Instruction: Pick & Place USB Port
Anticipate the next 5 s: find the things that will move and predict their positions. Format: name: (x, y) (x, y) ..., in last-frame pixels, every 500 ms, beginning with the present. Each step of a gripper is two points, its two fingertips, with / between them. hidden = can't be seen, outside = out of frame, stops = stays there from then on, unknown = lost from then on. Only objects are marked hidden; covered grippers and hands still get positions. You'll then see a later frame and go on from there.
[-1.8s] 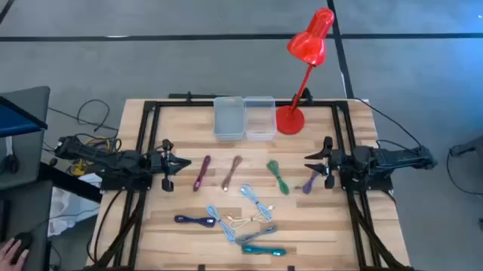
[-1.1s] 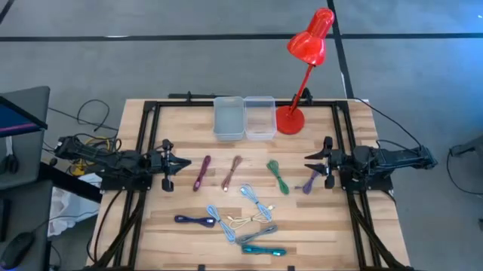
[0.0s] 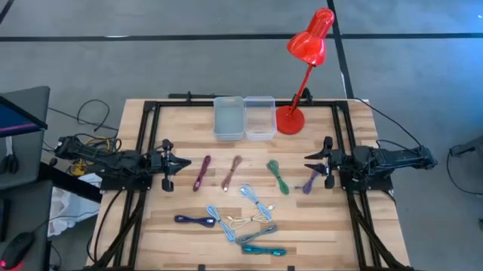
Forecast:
robot's left gripper: (191, 162)/(191, 163) (189, 159)/(189, 160) (189, 158)/(189, 159) (191, 151)/(191, 153) (191, 150)/(192, 152) stops
robot's right gripper: (304, 163)/(304, 157) (304, 163)/(304, 157) (305, 158)/(306, 152) (309, 150)/(310, 144) (300, 161)/(301, 155) (290, 163)/(294, 156) (278, 171)/(282, 165) (272, 179)/(275, 173) (269, 179)/(271, 174) (268, 178)/(272, 170) (273, 177)/(278, 169)

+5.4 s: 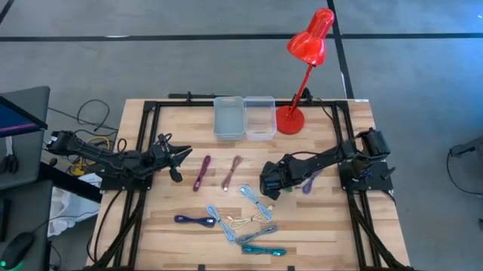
green USB cable: (280, 177) hidden (268, 158) (263, 135) (262, 120) (262, 117) (260, 119) stops
robot's right gripper: (273, 178)/(276, 172) (275, 175)/(275, 175) (264, 155)/(264, 155) (262, 129)/(262, 129) (260, 114)/(260, 114) (259, 113)/(259, 113) (256, 115)/(257, 114) (253, 115)/(256, 111) (256, 128)/(258, 124) (250, 157)/(250, 151) (239, 168)/(238, 158)

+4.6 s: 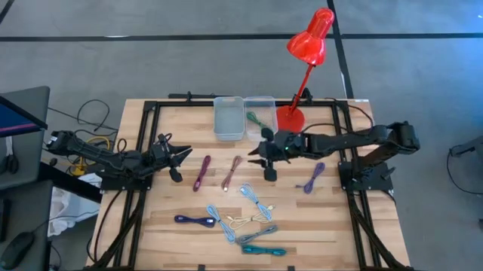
dusty pink USB cable: (232, 173) (232, 173) (232, 173) (232, 173) (232, 173) (230, 174) (224, 169) (232, 151) (244, 131) (255, 114) (262, 112)
robot's right gripper: (248, 161)/(248, 155) (239, 170)/(237, 159) (235, 174)/(233, 164) (235, 169)/(234, 158) (236, 164)/(235, 155) (236, 167)/(235, 159) (236, 163)/(236, 163) (236, 160)/(236, 160) (248, 136)/(248, 136) (272, 116)/(272, 116) (274, 116)/(274, 116)

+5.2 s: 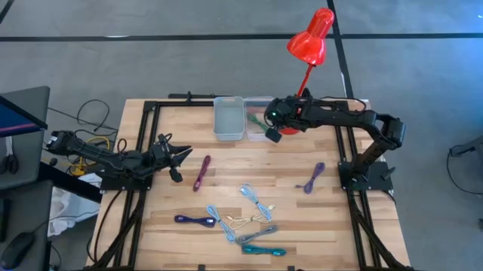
robot's left gripper: (192, 147)/(192, 150) (192, 147)/(193, 150) (192, 147)/(193, 150) (194, 151)/(195, 153) (197, 151)/(199, 158) (196, 153)/(199, 158) (195, 149)/(198, 155) (197, 156)/(201, 162) (198, 161)/(203, 166) (200, 160)/(205, 165) (205, 161)/(209, 165)
robot's right gripper: (274, 118)/(274, 118) (272, 124)/(272, 123) (268, 121)/(271, 117) (267, 118)/(270, 111) (273, 122)/(276, 115) (286, 138)/(288, 131) (302, 154)/(302, 148) (307, 162)/(307, 155) (308, 165)/(308, 158) stops

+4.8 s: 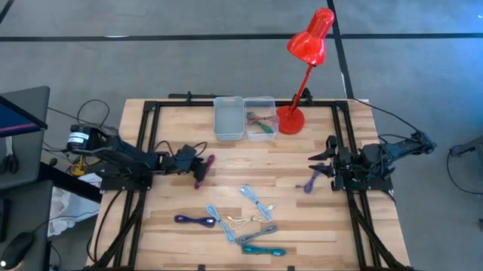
magenta USB cable: (205, 172) (207, 170) (214, 155) (222, 141) (220, 120) (223, 112) (228, 115) (231, 120) stops
robot's left gripper: (203, 160)/(208, 164) (208, 163)/(210, 165) (216, 161)/(216, 161) (227, 134)/(227, 134) (217, 105)/(217, 105) (230, 103)/(230, 103) (230, 108)/(230, 108) (229, 104)/(231, 105) (235, 111)/(235, 113) (219, 122)/(219, 124) (216, 129)/(216, 131)
robot's right gripper: (309, 166)/(308, 159) (309, 165)/(308, 159) (308, 163)/(308, 157) (308, 163)/(308, 157) (308, 161)/(308, 154) (308, 161)/(308, 154) (308, 161)/(308, 154) (308, 161)/(308, 154) (308, 162)/(308, 156) (312, 153)/(313, 149) (318, 157)/(319, 154)

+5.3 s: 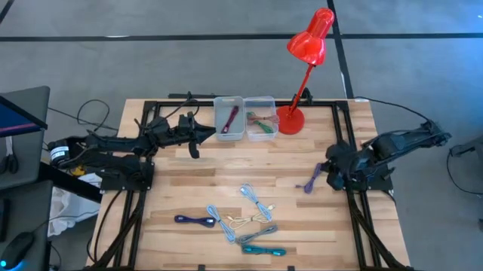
lavender USB cable: (313, 178) (313, 178) (313, 178) hidden hidden hidden (291, 166) (281, 145) (275, 124) (267, 118) (264, 118)
robot's left gripper: (216, 129)/(216, 131) (216, 129)/(216, 131) (216, 130)/(216, 131) (216, 130)/(216, 131) (216, 130)/(216, 131) (215, 131)/(216, 132) (214, 134)/(215, 135) (214, 133)/(215, 135) (214, 133)/(215, 135) (211, 133)/(211, 135) (199, 139)/(199, 141)
robot's right gripper: (319, 168)/(320, 166) (318, 177)/(318, 174) (318, 183)/(318, 174) (312, 186)/(311, 177) (306, 187)/(306, 180) (306, 184)/(306, 183) (290, 171)/(290, 171) (272, 143)/(272, 143) (266, 119)/(266, 119) (258, 117)/(258, 117) (258, 111)/(258, 111)

